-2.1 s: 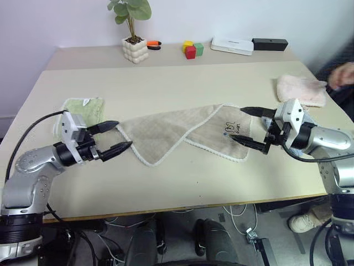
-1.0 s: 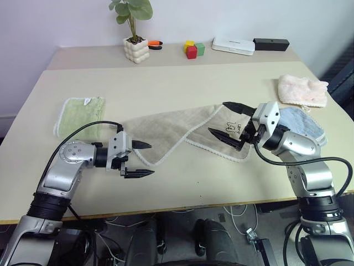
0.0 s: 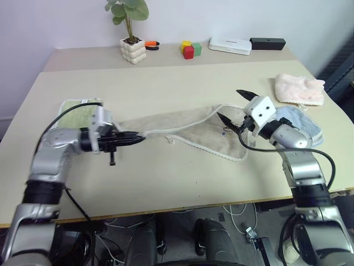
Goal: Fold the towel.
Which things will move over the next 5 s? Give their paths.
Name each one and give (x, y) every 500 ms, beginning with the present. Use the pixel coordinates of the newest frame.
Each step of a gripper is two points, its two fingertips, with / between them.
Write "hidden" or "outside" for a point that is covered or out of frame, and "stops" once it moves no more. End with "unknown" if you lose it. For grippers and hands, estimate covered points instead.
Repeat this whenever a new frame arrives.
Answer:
beige towel: (184, 129) (183, 131) (182, 132) (181, 132) (180, 131) (177, 127) (171, 103) (164, 57) (173, 120) (174, 131) (176, 132)
left gripper: (144, 137)/(146, 138) (143, 148)/(145, 150) (141, 154)/(143, 156) (136, 146)/(138, 147) (128, 125)/(130, 126) (118, 103)/(120, 104) (110, 64)/(112, 66) (98, 38)/(100, 40) (115, 126)/(117, 129) (111, 147)/(113, 149) (111, 148)/(113, 151)
right gripper: (236, 90)/(217, 112) (239, 104)/(225, 110) (247, 104)/(234, 113) (244, 105)/(234, 112) (238, 106)/(233, 109) (232, 104)/(230, 105) (230, 67)/(227, 70) (235, 46)/(233, 49) (239, 119)/(238, 123) (246, 133)/(245, 143) (245, 137)/(242, 155)

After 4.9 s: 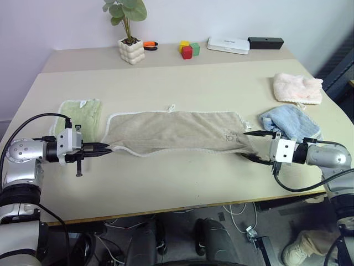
beige towel: (176, 132) (177, 134) (180, 149) (181, 152) (179, 143) stops
left gripper: (111, 148)/(113, 151) (110, 149)/(112, 152) (105, 169)/(107, 172) (104, 162)/(107, 163) (105, 131)/(107, 133) (110, 129)/(112, 130) (110, 127)/(119, 136) (118, 123)/(127, 132) (130, 123)/(133, 127) (121, 122)/(122, 125) (129, 118)/(144, 124)
right gripper: (243, 134)/(241, 154) (249, 152)/(249, 158) (260, 165)/(260, 169) (259, 155)/(259, 158) (248, 127)/(247, 131) (241, 121)/(241, 125) (241, 115)/(233, 134) (238, 115)/(231, 132) (233, 120)/(229, 128) (244, 123)/(242, 126) (247, 119)/(246, 122)

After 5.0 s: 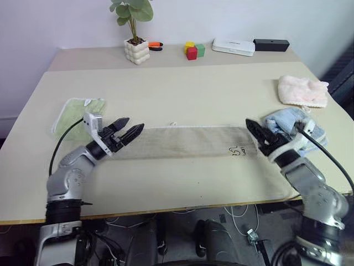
beige towel: (179, 142) (178, 142) (181, 143) (186, 143) (188, 144) (179, 144) (172, 144) (165, 144) (164, 144) stops
left gripper: (129, 118)/(144, 124) (132, 114)/(139, 131) (134, 115)/(141, 133) (133, 117)/(141, 135) (133, 117)/(140, 135) (131, 118)/(138, 137) (126, 122)/(134, 141) (122, 125)/(131, 144) (122, 123)/(131, 143) (124, 124)/(134, 141) (122, 139)/(134, 149)
right gripper: (247, 119)/(246, 122) (258, 150)/(262, 159) (255, 148)/(258, 155) (258, 147)/(260, 152) (253, 138)/(253, 140) (224, 132)/(223, 134) (195, 139)/(194, 142) (170, 148)/(169, 150) (176, 136)/(164, 155) (187, 119)/(185, 121) (180, 132)/(178, 135)

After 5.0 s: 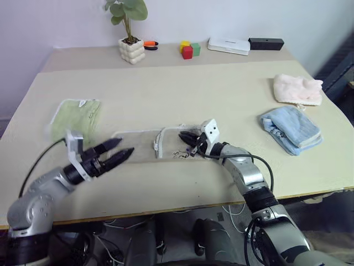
beige towel: (161, 144) (158, 144) (160, 144) (164, 144) (166, 144) (175, 141) (188, 135) (194, 140) (194, 140) (194, 140) (191, 141)
left gripper: (122, 139)/(134, 149) (125, 153)/(129, 152) (116, 155)/(114, 160) (117, 150)/(115, 161) (123, 150)/(124, 152) (146, 142)/(147, 144) (189, 130)/(191, 132) (210, 146)/(212, 148) (208, 142)/(218, 156) (168, 86)/(169, 88) (182, 114)/(183, 116)
right gripper: (180, 132)/(178, 135) (176, 127)/(164, 145) (189, 122)/(184, 150) (189, 120)/(184, 148) (191, 119)/(185, 146) (210, 122)/(202, 147) (243, 125)/(233, 149) (249, 126)/(237, 150) (248, 107)/(232, 130) (214, 93)/(210, 95) (199, 115)/(196, 118)

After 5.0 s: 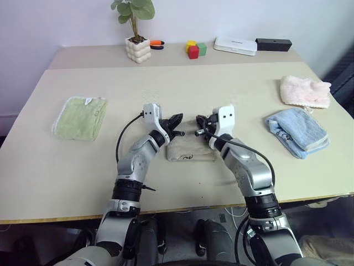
beige towel: (191, 141) (192, 142) (192, 142) (191, 141) (190, 141) (190, 141) (189, 141) (207, 124) (237, 108) (294, 97) (298, 120)
left gripper: (182, 114)/(183, 116) (181, 121)/(183, 122) (168, 117)/(176, 124) (156, 113)/(164, 126) (144, 110)/(152, 129) (145, 116)/(152, 135) (145, 120)/(154, 140) (150, 118)/(160, 137) (157, 114)/(165, 132) (166, 113)/(173, 131) (169, 114)/(175, 133)
right gripper: (199, 115)/(196, 118) (209, 129)/(206, 130) (216, 127)/(206, 129) (221, 128)/(208, 131) (227, 130)/(209, 132) (220, 139)/(209, 141) (210, 144)/(208, 145) (227, 122)/(225, 124) (253, 100)/(252, 103) (311, 90)/(309, 94) (315, 129)/(312, 133)

